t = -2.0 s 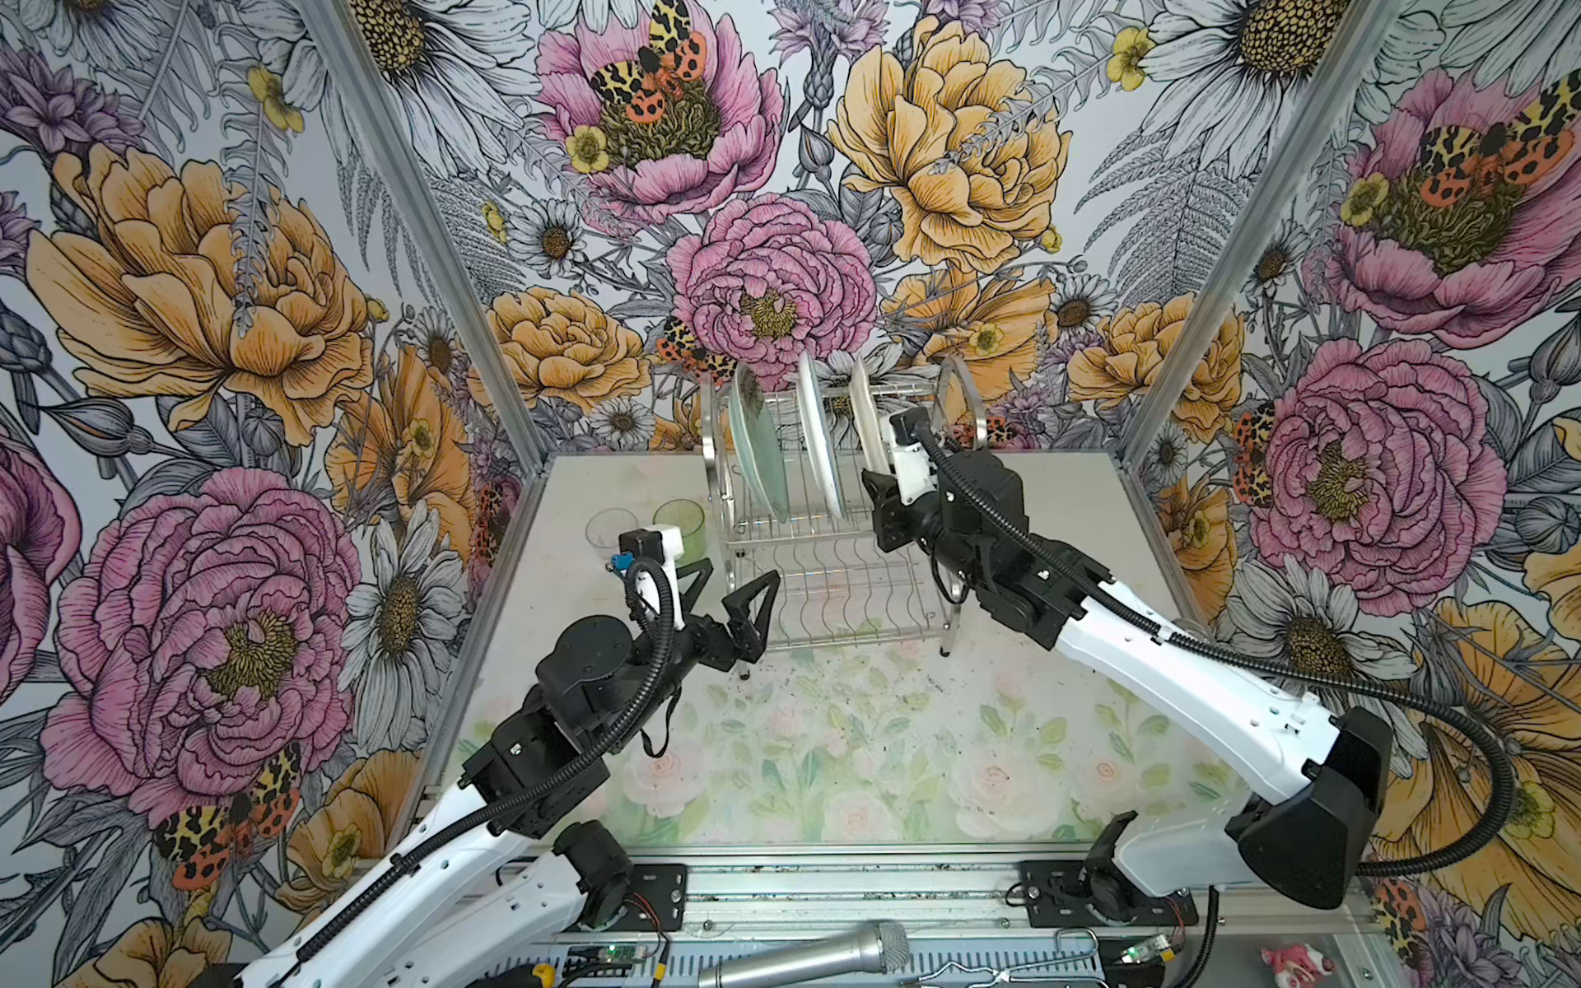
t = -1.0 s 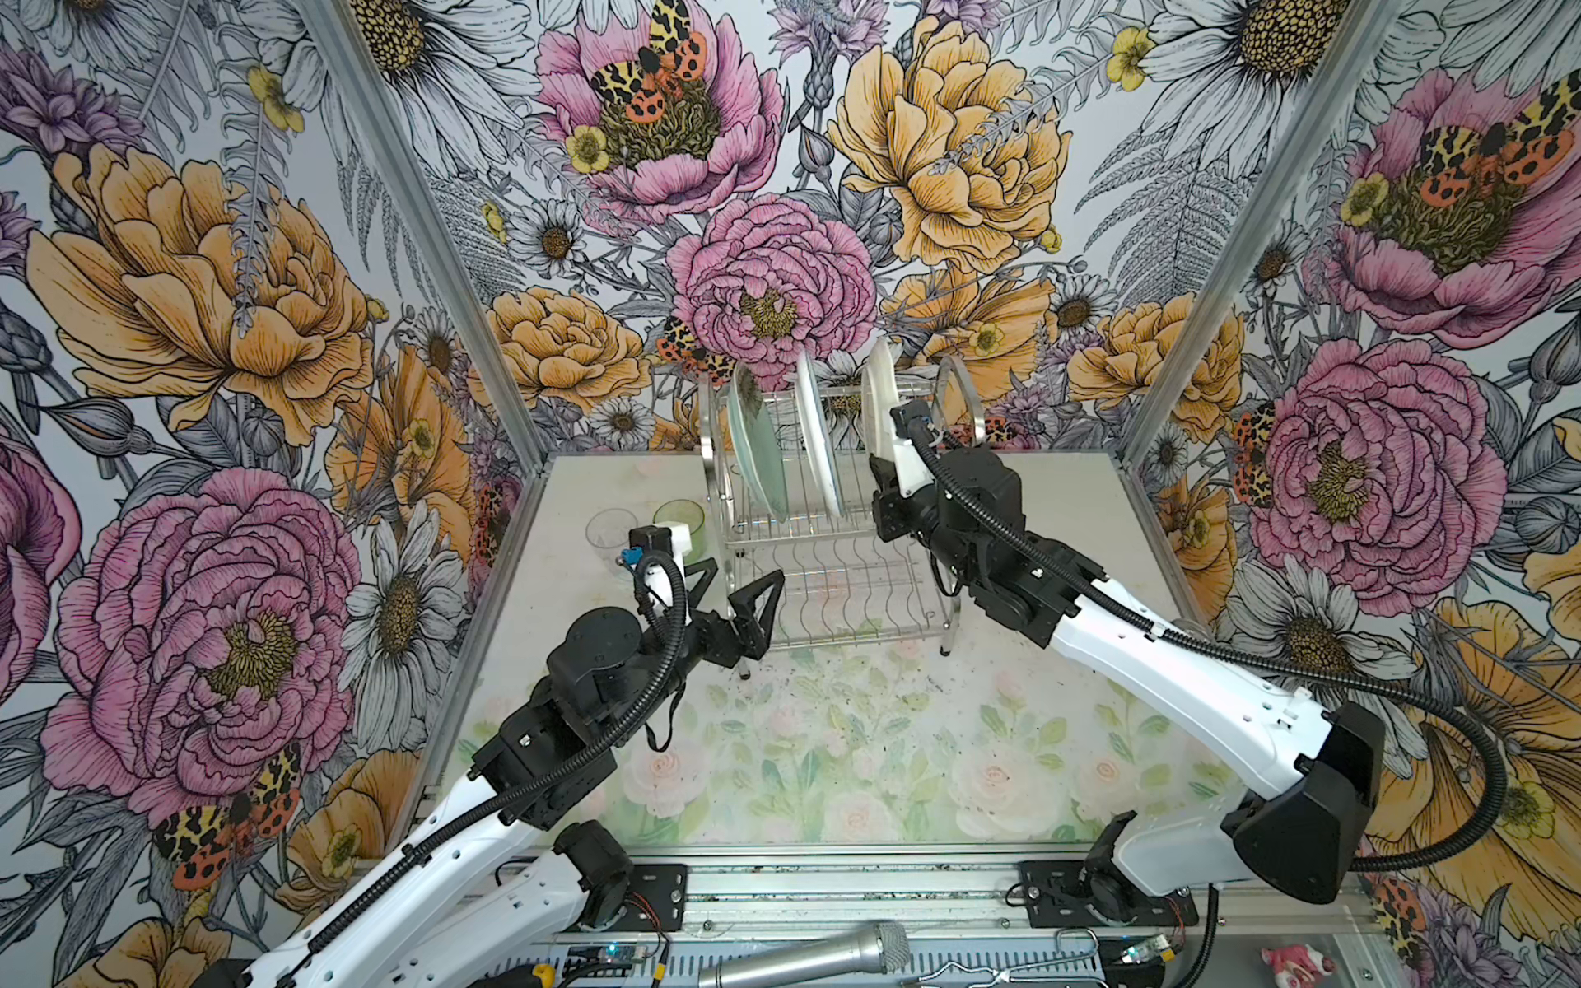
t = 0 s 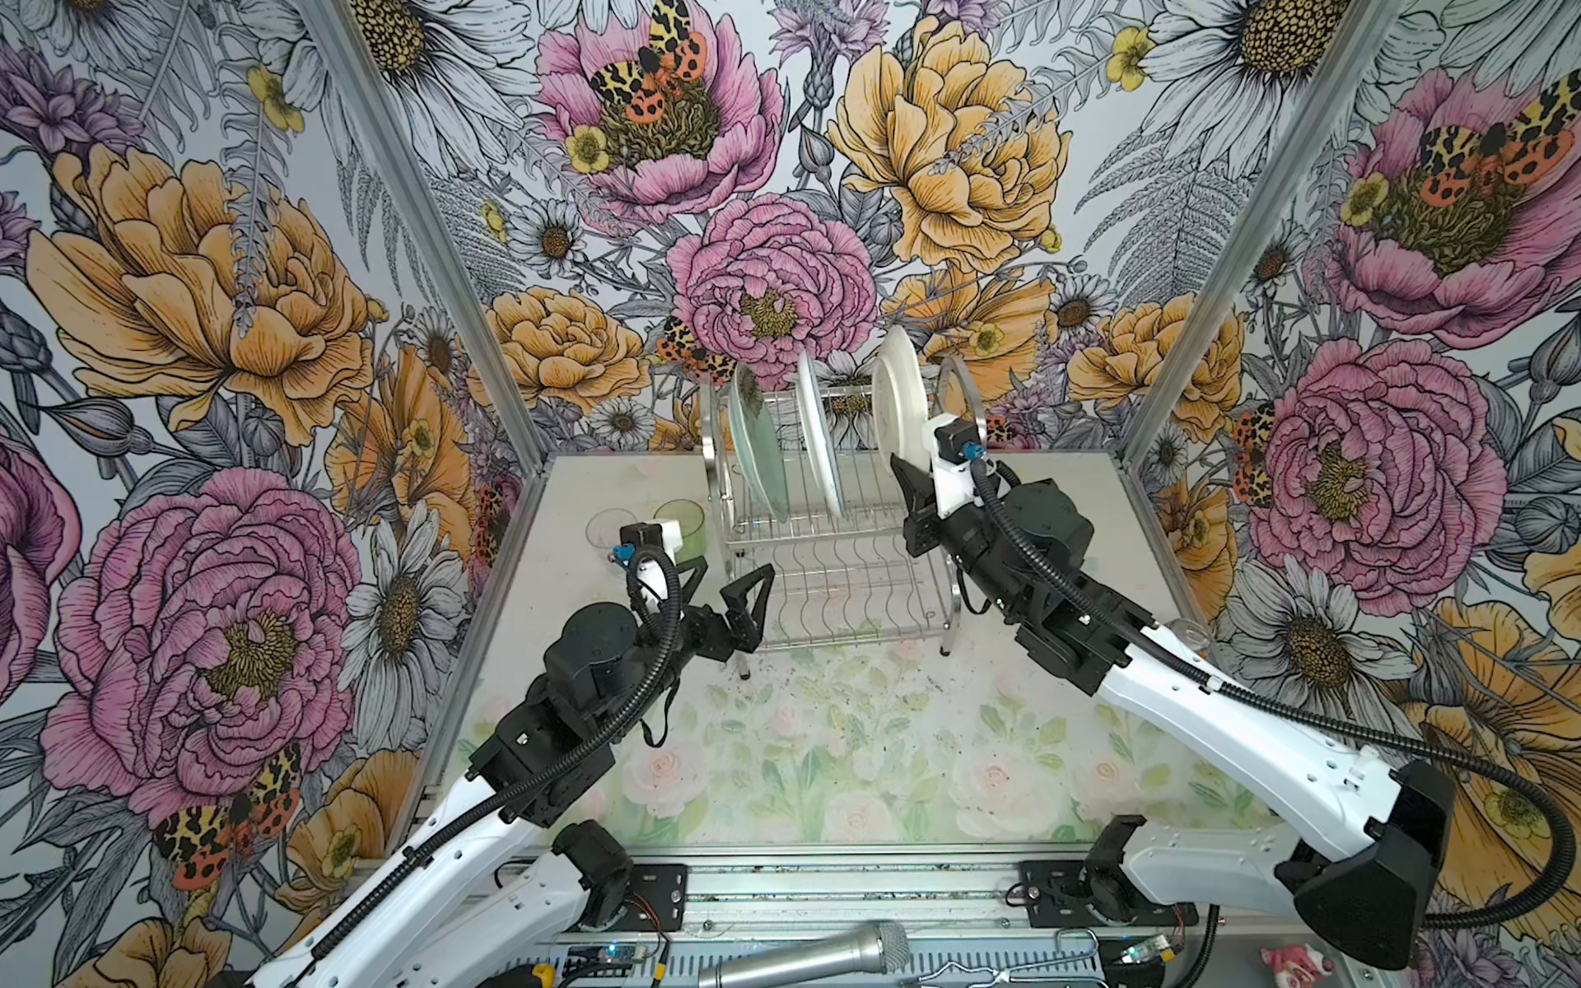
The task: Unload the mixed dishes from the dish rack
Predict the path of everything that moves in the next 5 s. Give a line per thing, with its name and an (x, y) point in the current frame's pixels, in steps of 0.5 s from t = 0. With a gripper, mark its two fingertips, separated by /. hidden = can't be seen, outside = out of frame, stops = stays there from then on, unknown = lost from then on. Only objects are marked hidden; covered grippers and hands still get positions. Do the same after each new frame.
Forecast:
cream floral plate: (902, 412) (925, 423) (912, 455) (904, 496) (904, 535) (886, 577) (867, 608) (852, 622) (833, 640) (815, 653) (803, 660)
robot's left gripper: (706, 560)/(770, 569) (697, 555)/(761, 560) (685, 557)/(749, 559) (671, 563)/(736, 563) (666, 563)/(733, 562) (670, 565)/(735, 560) (677, 569)/(739, 560) (671, 586)/(731, 570) (679, 611)/(732, 587) (687, 634)/(728, 596) (695, 640)/(732, 597)
robot's right gripper: (895, 458)/(904, 454) (928, 470)/(937, 464) (918, 517)/(924, 509) (924, 544)/(929, 536) (933, 560)/(936, 553) (911, 592)/(913, 585) (880, 613)/(883, 607) (860, 626)/(863, 621) (836, 649)/(839, 644) (819, 662)/(821, 655) (804, 661)/(806, 655)

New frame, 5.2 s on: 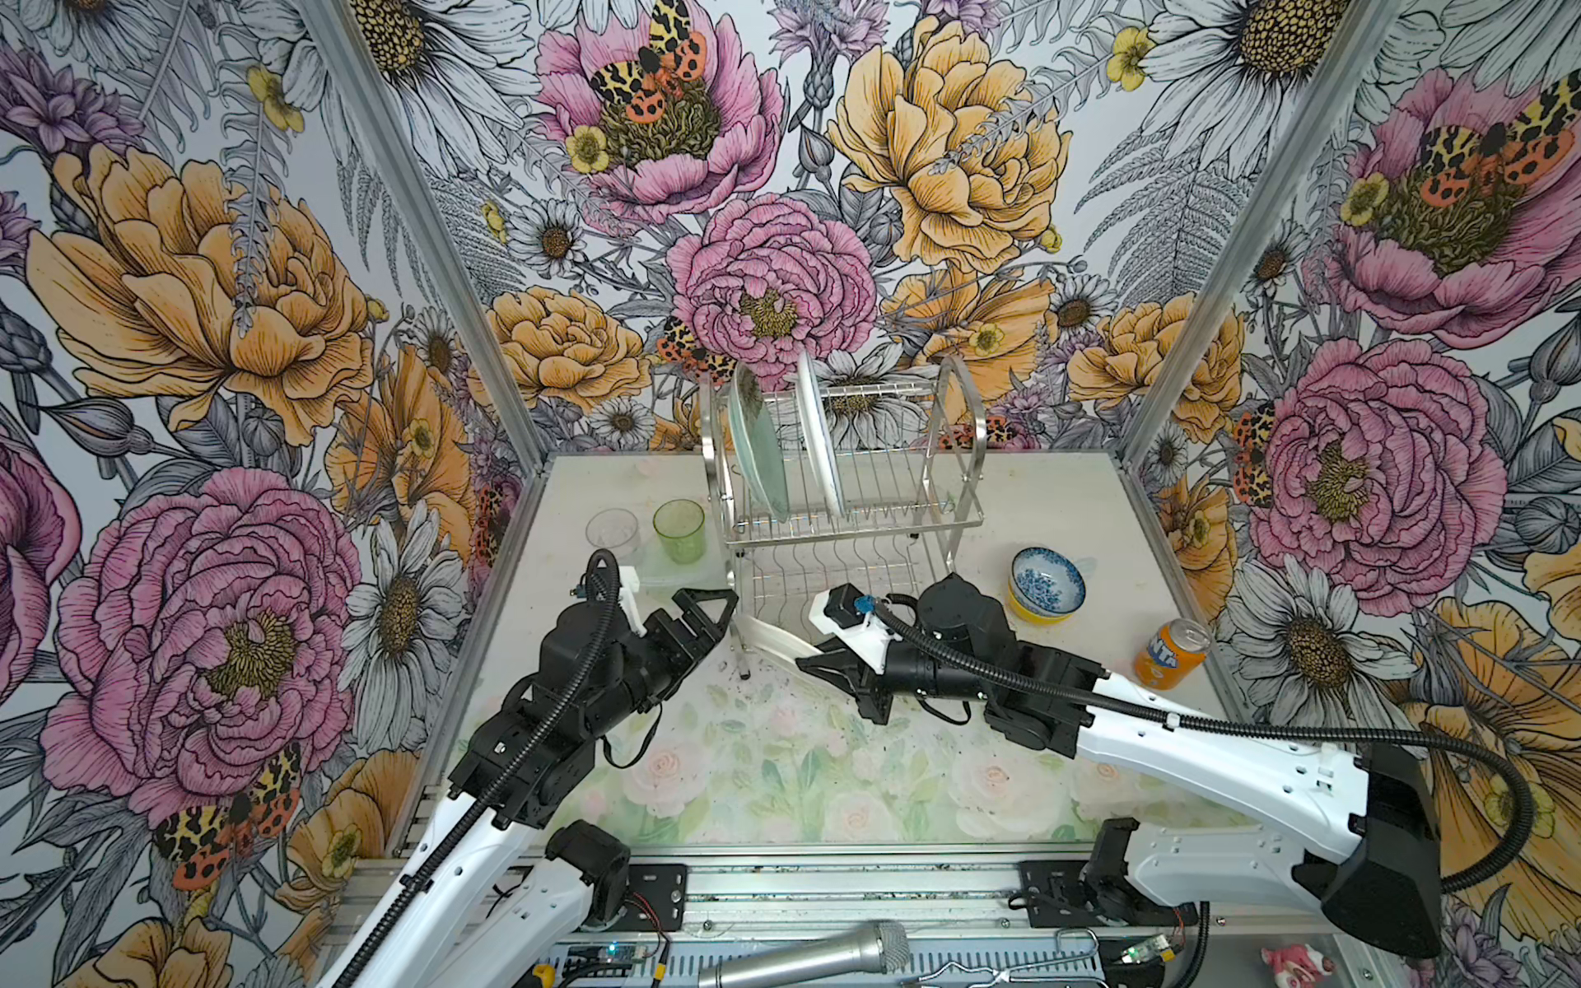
cream floral plate: (798, 662) (794, 672) (790, 680) (784, 675) (776, 650) (774, 650) (765, 650) (751, 655) (712, 655) (667, 641) (641, 658)
robot's left gripper: (699, 639)/(734, 596) (717, 646)/(748, 599) (723, 668)/(748, 617) (731, 657)/(744, 622) (736, 659)/(740, 645) (735, 656)/(739, 646) (728, 655)/(732, 648) (715, 658)/(719, 651) (670, 665)/(675, 657) (628, 654)/(632, 646) (592, 669)/(598, 660)
robot's right gripper: (799, 665)/(801, 658) (776, 683)/(779, 675) (763, 687)/(765, 679) (755, 691)/(756, 683) (754, 703)/(756, 695) (753, 704)/(755, 697) (746, 696)/(767, 650) (773, 662)/(811, 615) (827, 603)/(872, 569) (854, 575)/(900, 546) (856, 575)/(902, 541)

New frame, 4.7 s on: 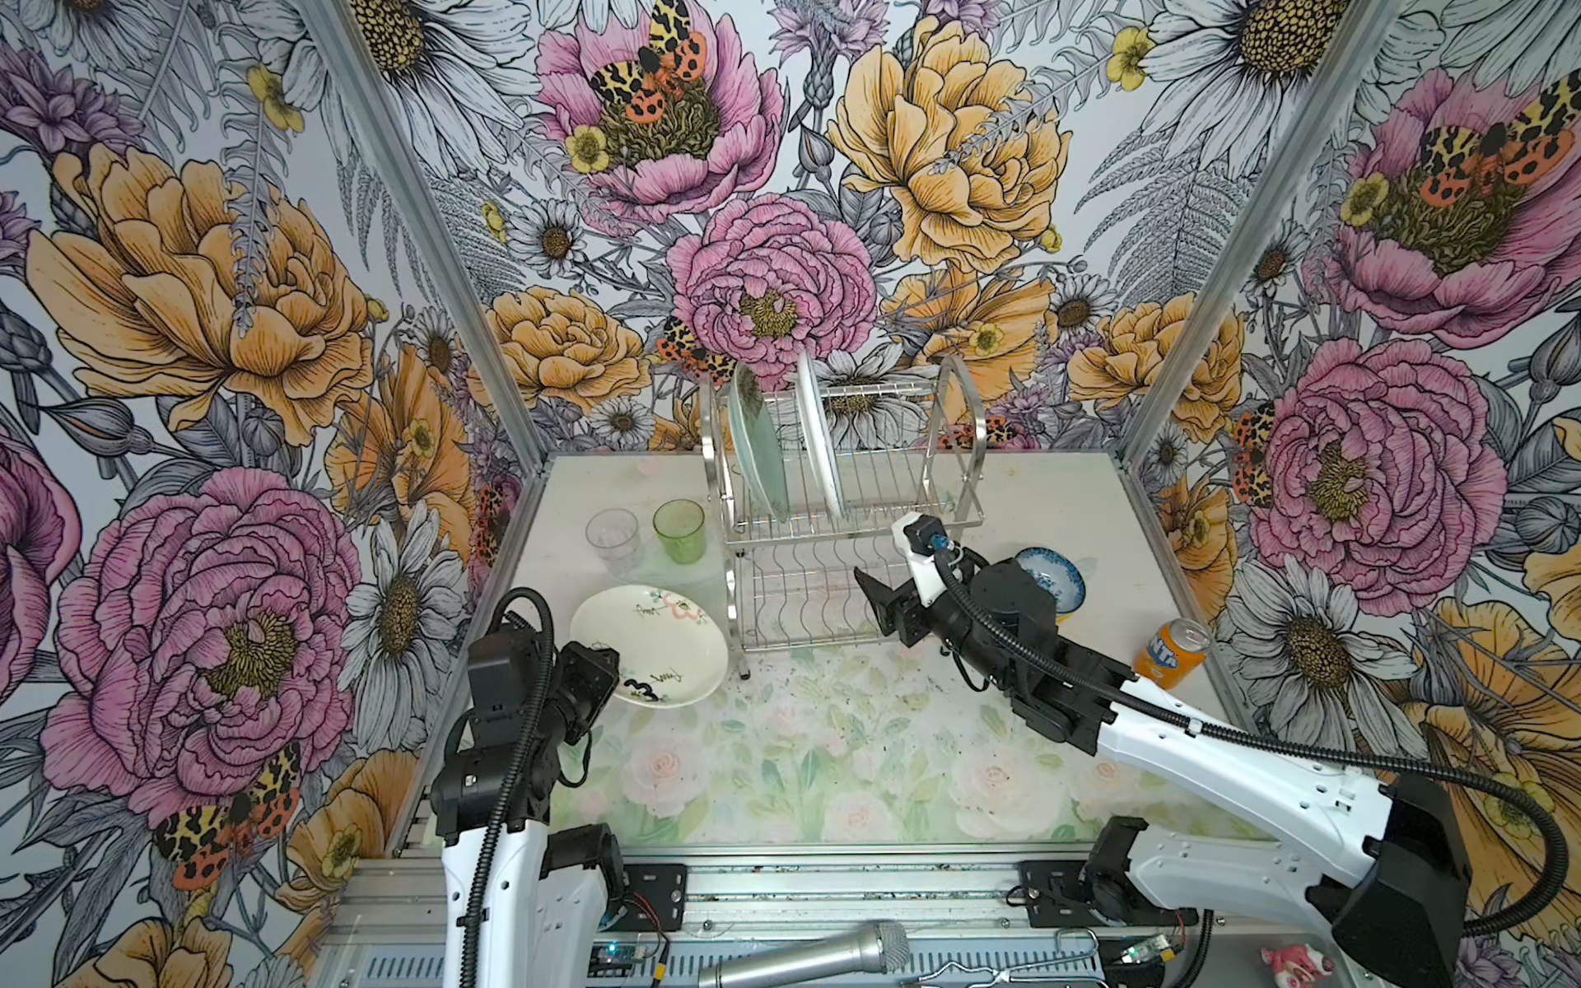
robot's left gripper: (609, 661)/(614, 653) (595, 686)/(600, 677) (598, 673)/(603, 665) (596, 674)/(603, 661) (587, 701)/(607, 666) (571, 694)/(609, 639) (595, 676)/(636, 629) (632, 645)/(680, 609) (648, 641)/(700, 608) stops
robot's right gripper: (856, 574)/(902, 542) (856, 580)/(906, 543) (851, 583)/(911, 539) (866, 588)/(926, 542) (887, 600)/(946, 554) (875, 605)/(934, 568) (851, 604)/(904, 572) (850, 592)/(900, 562) (828, 556)/(885, 522) (812, 529)/(875, 494) (807, 503)/(869, 477)

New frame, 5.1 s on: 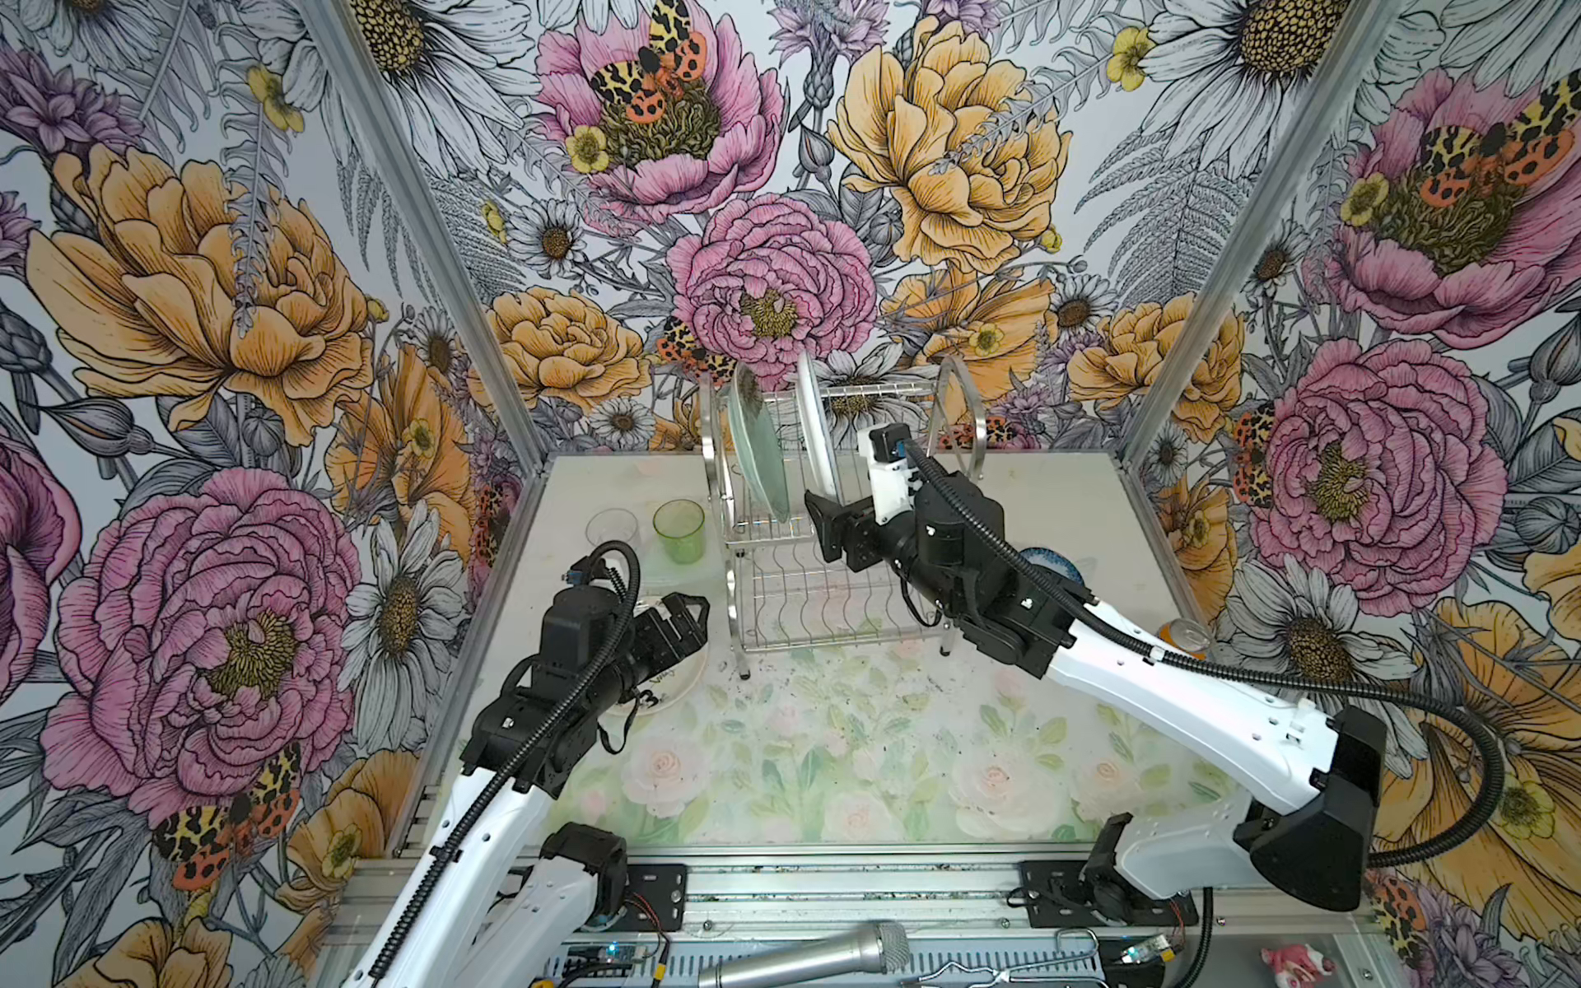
white watermelon-pattern plate: (818, 435) (818, 435) (829, 429) (831, 426) (835, 425) (838, 424) (839, 423) (837, 421) (831, 419) (845, 415) (883, 410)
robot's right gripper: (809, 497)/(869, 474) (811, 488)/(858, 473) (819, 478)/(846, 470) (821, 473)/(841, 467) (827, 468)/(838, 465) (826, 467)/(837, 463) (827, 466)/(838, 462) (827, 466)/(838, 462) (825, 464)/(836, 460) (817, 455)/(828, 451) (829, 443)/(839, 439)

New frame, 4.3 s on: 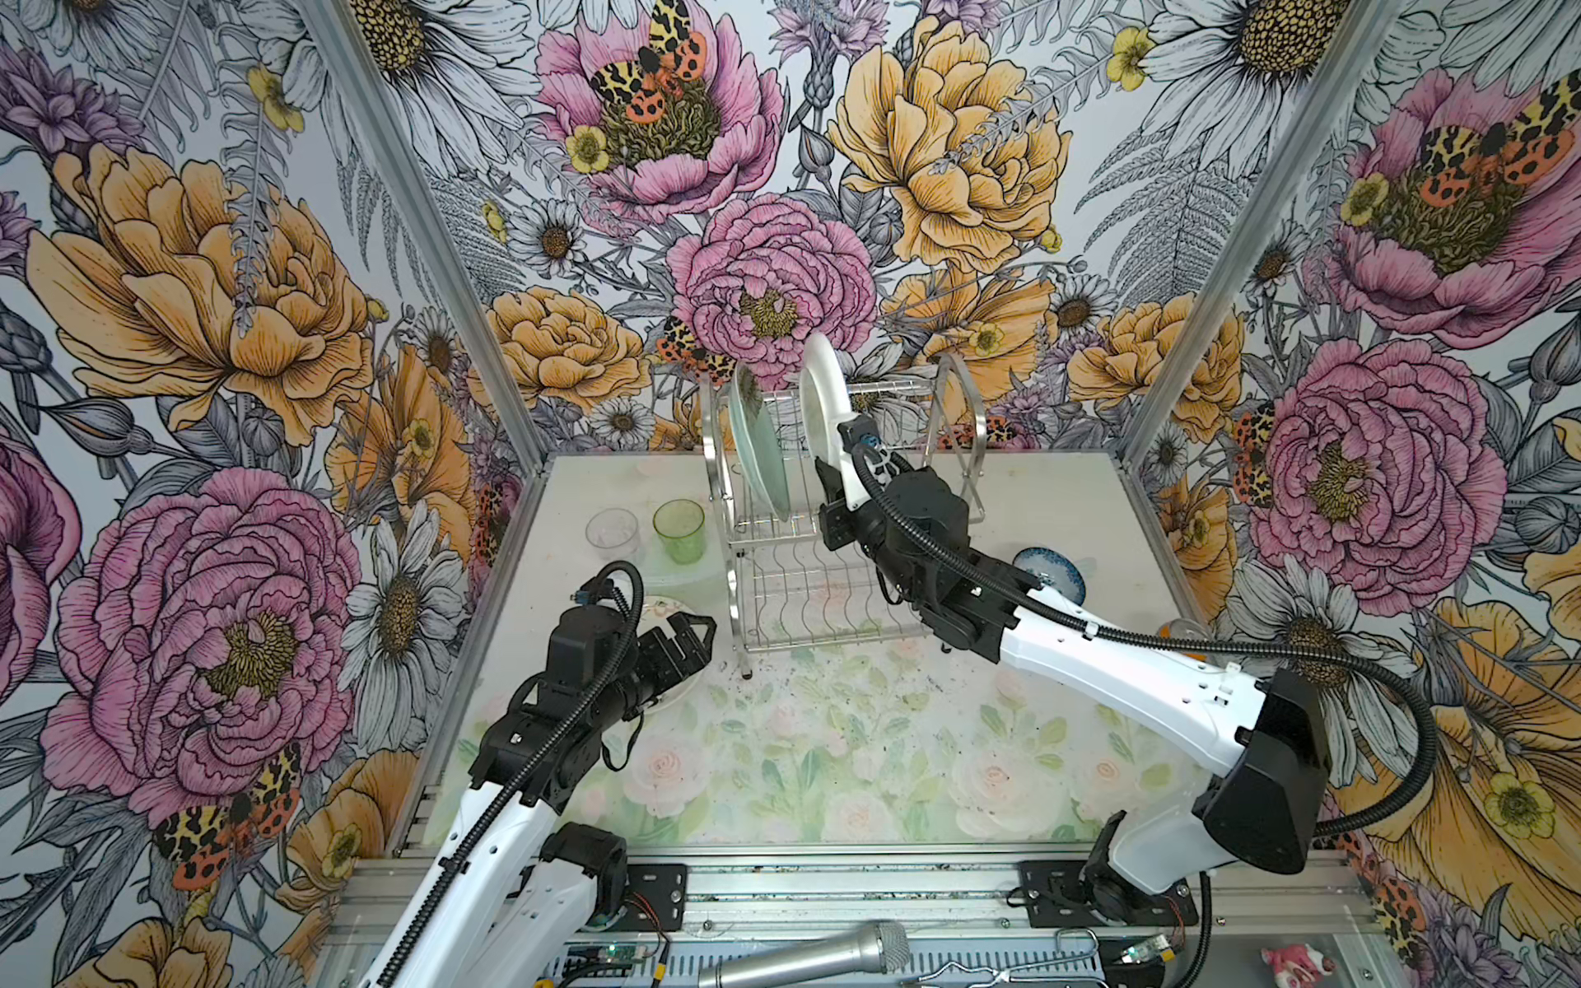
white watermelon-pattern plate: (827, 417) (865, 412) (903, 408) (941, 403) (943, 448) (911, 496) (870, 534) (834, 566) (795, 600) (781, 626) (759, 657)
robot's right gripper: (820, 461)/(831, 457) (818, 454)/(828, 449) (853, 428)/(865, 424) (918, 456)/(929, 452) (940, 501)/(949, 497) (904, 550)/(912, 543) (874, 587)/(881, 579) (834, 629)/(840, 620) (808, 655)/(814, 646) (795, 671)/(802, 661) (774, 707)/(779, 696)

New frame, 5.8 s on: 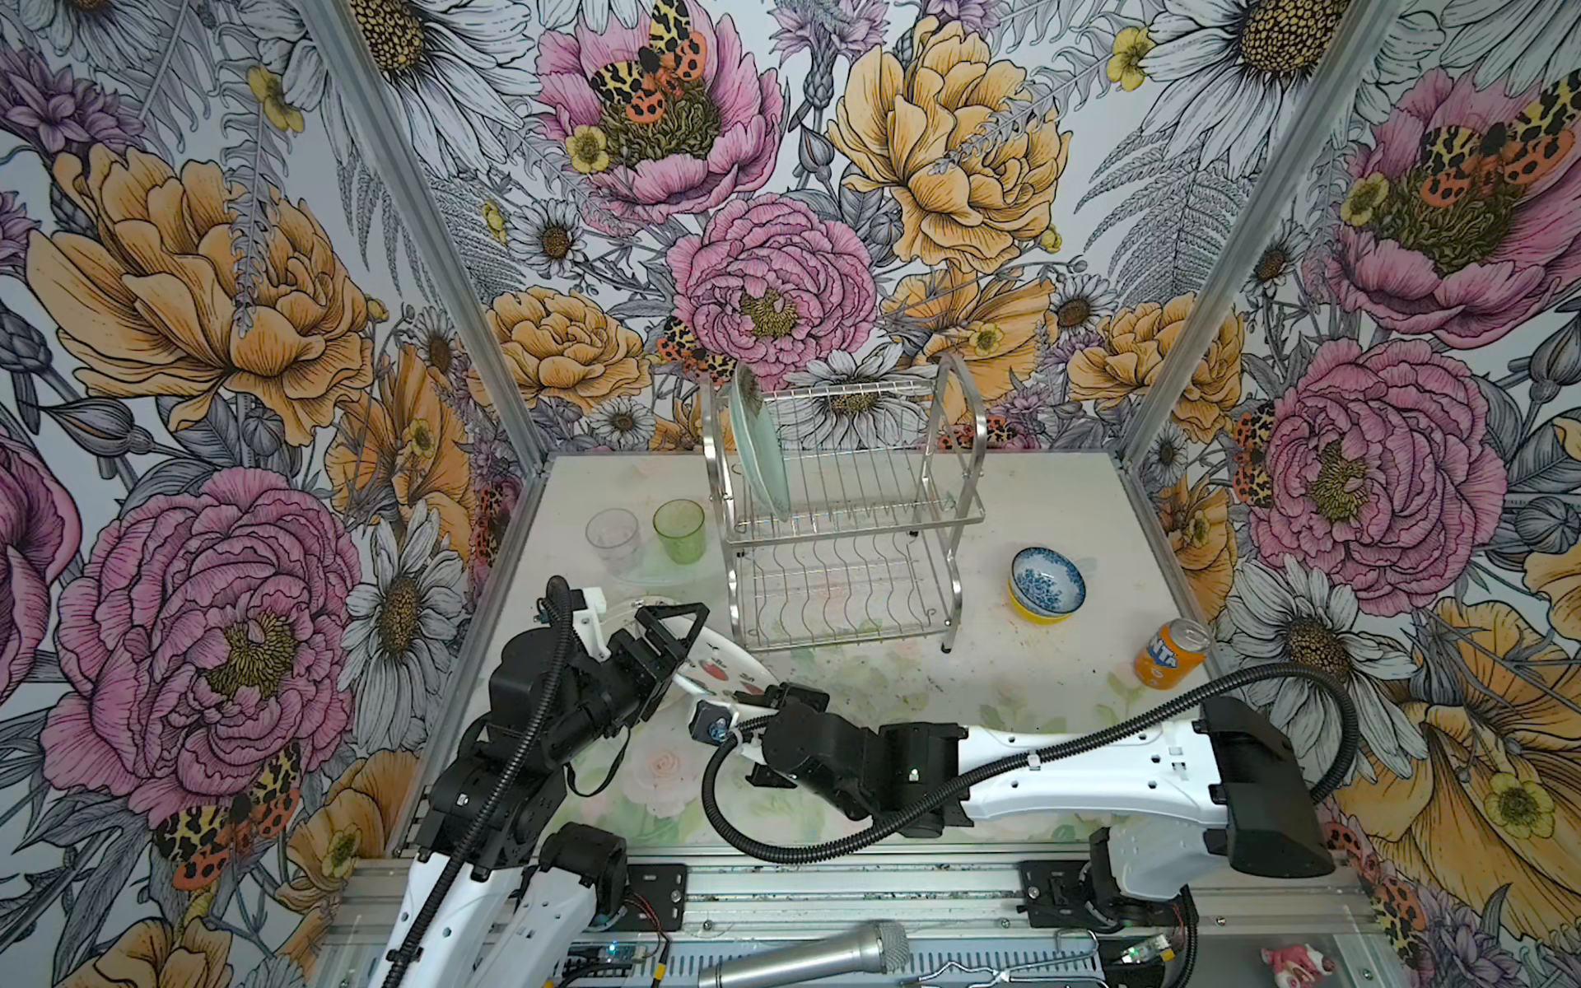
white watermelon-pattern plate: (721, 667) (716, 659) (719, 650) (723, 641) (717, 645) (706, 657) (647, 661) (617, 660) (623, 663) (632, 657) (635, 656)
robot's left gripper: (680, 656)/(706, 609) (690, 652)/(707, 621) (696, 651)/(701, 639) (691, 648)/(695, 641) (684, 644)/(687, 637) (673, 669)/(677, 661) (616, 683)/(622, 675) (583, 677)/(590, 668) (599, 683)/(605, 674) (594, 683)/(614, 654) (579, 696)/(622, 643)
robot's right gripper: (734, 707)/(739, 696) (740, 698)/(744, 688) (752, 694)/(756, 683) (750, 704)/(772, 664) (773, 698)/(814, 642) (842, 639)/(901, 595) (877, 626)/(941, 584) (897, 621)/(965, 579) (914, 618)/(984, 579) (908, 616)/(977, 580) (902, 612)/(969, 578)

